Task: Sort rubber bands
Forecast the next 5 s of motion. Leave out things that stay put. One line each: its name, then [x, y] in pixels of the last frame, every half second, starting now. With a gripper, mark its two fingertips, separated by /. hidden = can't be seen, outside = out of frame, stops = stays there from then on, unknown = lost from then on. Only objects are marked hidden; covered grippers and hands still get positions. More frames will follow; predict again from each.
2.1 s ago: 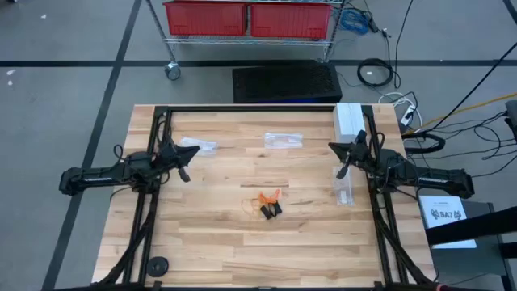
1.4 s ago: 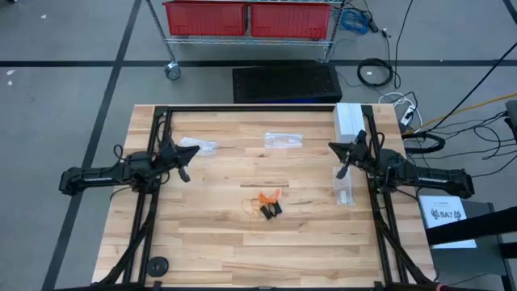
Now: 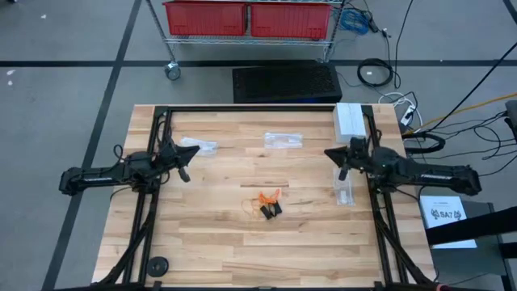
clear plastic zip bag: [343, 186] [343, 186] [343, 186] [325, 183] [305, 179] [303, 180] [298, 180] [293, 176] [288, 170] [284, 165] [276, 162]
robot's left gripper: [201, 148]/[201, 149] [201, 148]/[201, 149] [201, 148]/[201, 149] [201, 148]/[201, 149] [201, 148]/[201, 149] [201, 148]/[201, 149] [201, 148]/[201, 149] [200, 148]/[201, 149] [194, 143]/[195, 144] [196, 144]/[196, 145] [213, 155]/[214, 161]
robot's right gripper: [324, 152]/[324, 152] [334, 171]/[337, 170] [340, 177]/[345, 175] [315, 177]/[319, 175] [307, 176]/[311, 171] [305, 181]/[311, 177] [304, 178]/[304, 178] [298, 171]/[299, 170] [293, 165]/[293, 165] [291, 162]/[291, 162] [281, 161]/[281, 161]

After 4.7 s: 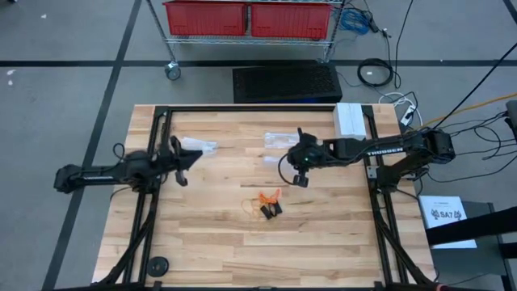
clear plastic zip bag: [282, 162] [272, 161] stops
robot's left gripper: [205, 154]/[205, 155] [220, 156]/[222, 164] [245, 152]/[246, 159] [258, 155]/[258, 162] [257, 155]/[257, 158] [256, 156]/[256, 156] [255, 160]/[255, 160] [255, 158]/[255, 158] [254, 157]/[254, 159] [257, 154]/[257, 158] [258, 157]/[258, 157]
robot's right gripper: [288, 162]/[288, 161] [276, 159]/[276, 158] [275, 156]/[275, 156] [276, 155]/[276, 154] [276, 155]/[276, 154] [278, 156]/[278, 152] [263, 159]/[263, 153] [256, 158]/[256, 157] stops

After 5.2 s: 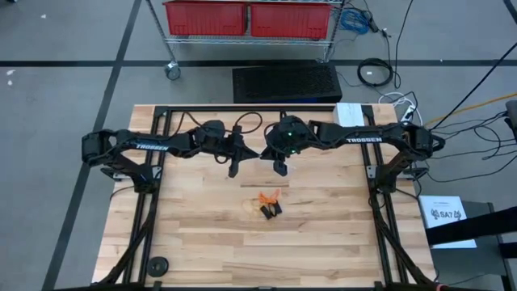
robot's right gripper: [261, 158]/[262, 158] [274, 162]/[274, 161] [287, 168]/[287, 167] [293, 170]/[294, 166] [294, 164]/[295, 157] [271, 156]/[271, 156] [269, 157]/[269, 157] [265, 163]/[265, 163] [264, 152]/[264, 152] [263, 158]/[263, 158] [257, 158]/[257, 158]

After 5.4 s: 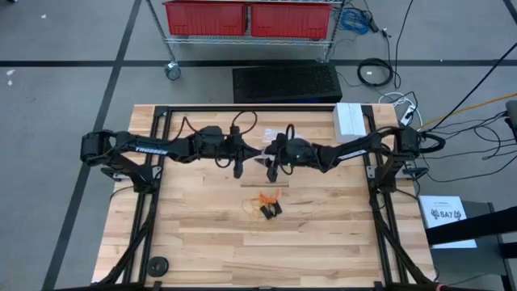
black binder clip: [277, 208] [277, 208] [277, 208] [277, 208] [277, 208] [277, 208] [277, 208] [276, 201] [274, 184] [273, 167] [275, 162]
robot's left gripper: [261, 153]/[261, 153] [266, 154]/[266, 154] [265, 154]/[265, 154] [263, 156]/[263, 156] [261, 155]/[261, 155] [259, 158]/[259, 158] stops
robot's right gripper: [255, 158]/[257, 152] [258, 157]/[258, 157] [262, 160]/[264, 153] [276, 151]/[279, 143] [284, 183]/[287, 174] [278, 209]/[283, 202] [275, 209]/[277, 205] [277, 206]/[277, 205] [276, 171]/[276, 171] [277, 167]/[277, 167] [279, 161]/[279, 161]

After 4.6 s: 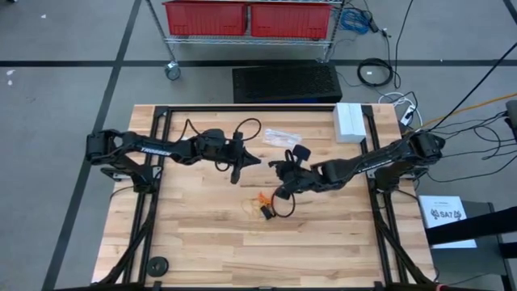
clear plastic zip bag: [275, 165] [275, 165] [275, 165] [274, 165] [274, 164] [274, 164] [275, 163] [274, 153] stops
robot's left gripper: [260, 161]/[260, 161] [260, 161]/[260, 161] [260, 161]/[260, 161] [260, 164]/[260, 164] [258, 164]/[258, 164] [259, 159]/[259, 159] [260, 156]/[260, 156] [258, 143]/[258, 143] stops
robot's right gripper: [277, 166]/[277, 166] [279, 162]/[279, 162] [275, 167]/[275, 167] [274, 162]/[274, 162] [275, 161]/[275, 161] [268, 168]/[268, 168] [267, 166]/[269, 160] [291, 161]/[294, 154] [297, 158]/[301, 152] [294, 151]/[296, 145] [289, 146]/[289, 146]

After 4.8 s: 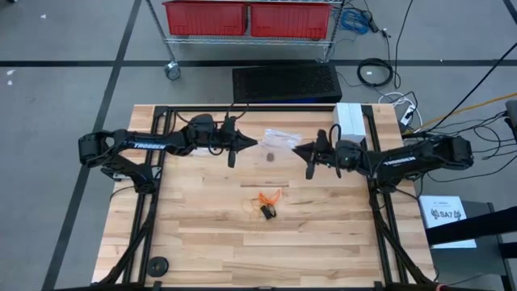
black binder clip: [271, 157] [272, 160] [272, 158] [269, 152] [268, 152] [268, 154] [266, 153] [264, 152] [261, 150] [264, 153] [268, 156]
black binder clip: [272, 210] [272, 210] [272, 210] [272, 210] [272, 210] [272, 210] [272, 192] [272, 169] [271, 146] stops
robot's right gripper: [292, 148]/[292, 148] [287, 146]/[287, 146] [290, 152]/[292, 148] [288, 187]/[291, 179] [272, 217]/[277, 210] [271, 211]/[274, 207] [272, 207]/[272, 207] [282, 150]/[282, 150] [274, 147]/[274, 147] [269, 147]/[270, 144] [273, 151]/[275, 143]

